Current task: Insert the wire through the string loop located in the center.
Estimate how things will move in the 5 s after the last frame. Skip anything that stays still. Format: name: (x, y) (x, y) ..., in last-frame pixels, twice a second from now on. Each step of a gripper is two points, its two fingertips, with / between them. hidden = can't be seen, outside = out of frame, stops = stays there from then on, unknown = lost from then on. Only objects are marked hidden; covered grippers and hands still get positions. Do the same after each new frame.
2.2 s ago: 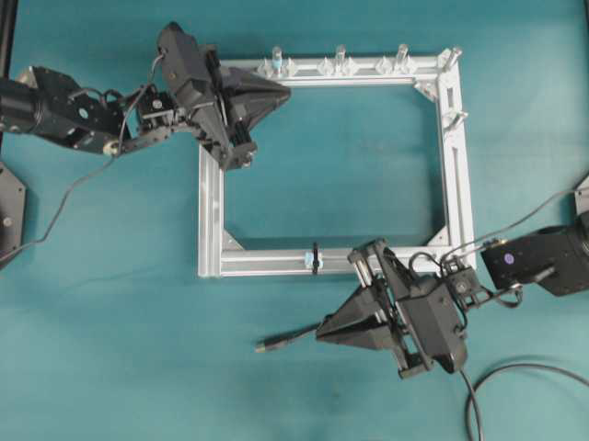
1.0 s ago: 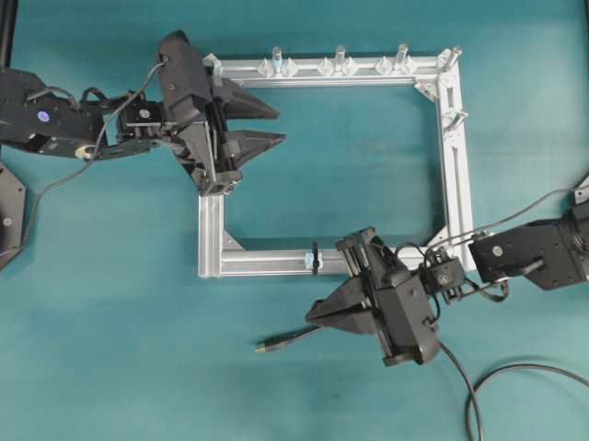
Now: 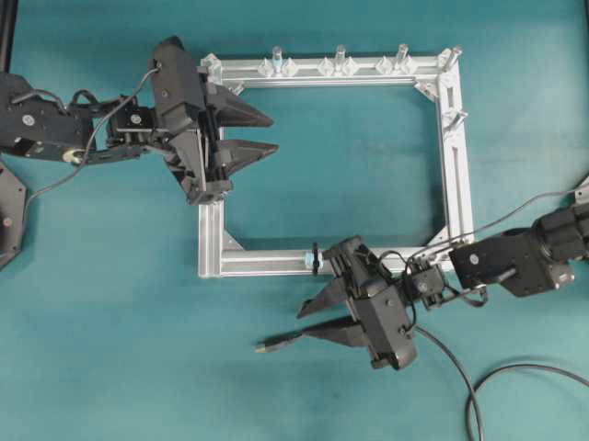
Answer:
black USB wire: (447, 353) (447, 353) (444, 354) (441, 356) (440, 356) (442, 356) (444, 355) (453, 351) (462, 350) (476, 343) (489, 336)
robot's right gripper: (307, 343)/(297, 318) (305, 348)/(295, 324) (306, 351)/(295, 327) (304, 357)/(293, 333) (307, 345)/(304, 338) (307, 345)/(304, 338) (309, 344)/(306, 337) (320, 338)/(316, 330) (328, 334)/(324, 327) (352, 310)/(349, 302) (381, 269)/(379, 261)

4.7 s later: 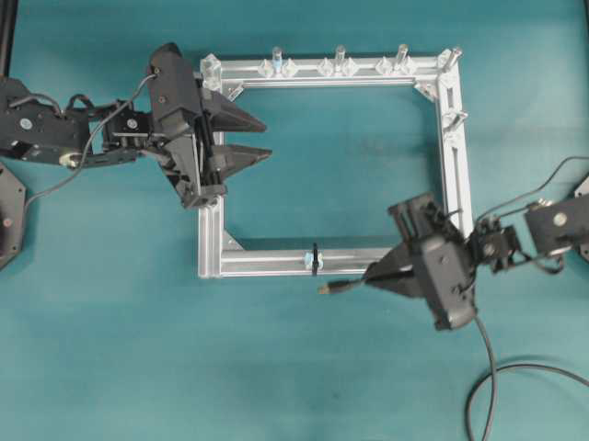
black USB wire: (485, 338) (493, 334) (494, 332) (494, 332) (492, 331) (471, 327) (452, 323) (447, 322) stops
robot's left gripper: (263, 122)/(271, 157) (264, 125)/(272, 161) (264, 128)/(272, 164) (264, 129)/(272, 164) (264, 128)/(272, 164) (264, 128)/(272, 164) (264, 129)/(272, 164) (262, 131)/(270, 167) (262, 136)/(269, 171) (267, 179)/(269, 217) (269, 217)/(267, 256)
robot's right gripper: (367, 289)/(364, 281) (384, 265)/(382, 257) (385, 262)/(383, 255) (385, 262)/(383, 254) (385, 261)/(383, 253) (360, 261)/(358, 253) (329, 259)/(327, 251) (321, 259)/(320, 252) stops

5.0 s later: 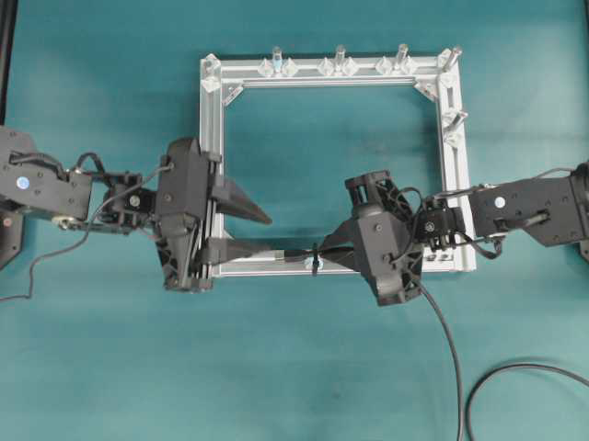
black USB wire: (445, 322) (445, 322) (445, 322) (445, 322) (445, 322) (445, 322) (445, 322) (445, 322) (445, 324) (417, 322) (382, 320)
robot's left gripper: (269, 218)/(267, 257) (273, 224)/(270, 264) (295, 225)/(292, 280) (292, 226)/(289, 286) (301, 230)/(299, 289) (300, 251)/(299, 271) (300, 252)/(299, 270) (300, 253)/(299, 270) (299, 254)/(299, 271) (281, 252)/(280, 270) (229, 246)/(228, 263)
robot's right gripper: (320, 259)/(318, 251) (319, 259)/(318, 252) (319, 259)/(317, 252) (318, 259)/(317, 252) (319, 260)/(318, 252) (320, 260)/(318, 252) (320, 261)/(319, 253) (321, 261)/(320, 254) (323, 270)/(318, 245) (341, 276)/(331, 229) (360, 273)/(350, 226)

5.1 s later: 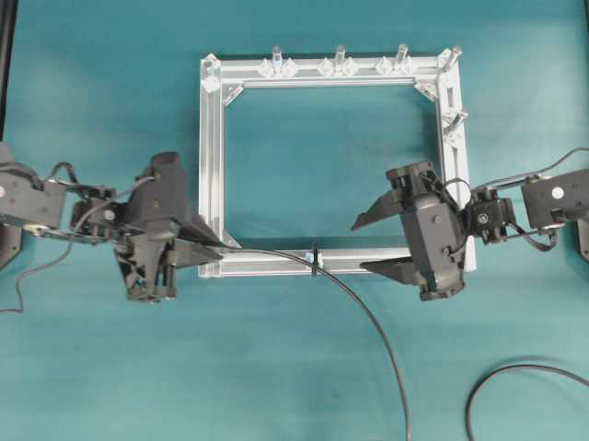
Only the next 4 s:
black USB wire: (373, 320) (361, 322) (359, 322) (357, 322) (359, 322) (362, 322) stops
robot's left gripper: (218, 244)/(218, 261) (191, 240)/(191, 257) (176, 238)/(176, 255) (174, 246)/(174, 262) (173, 251)/(173, 267) (173, 236)/(172, 285) (169, 233)/(165, 283) (165, 220)/(162, 272) unknown
robot's right gripper: (361, 273)/(351, 226) (361, 273)/(351, 226) (362, 274)/(352, 227) (362, 273)/(352, 226) (360, 273)/(350, 226) (360, 273)/(350, 226) (361, 272)/(351, 224) (369, 265)/(359, 216) unknown

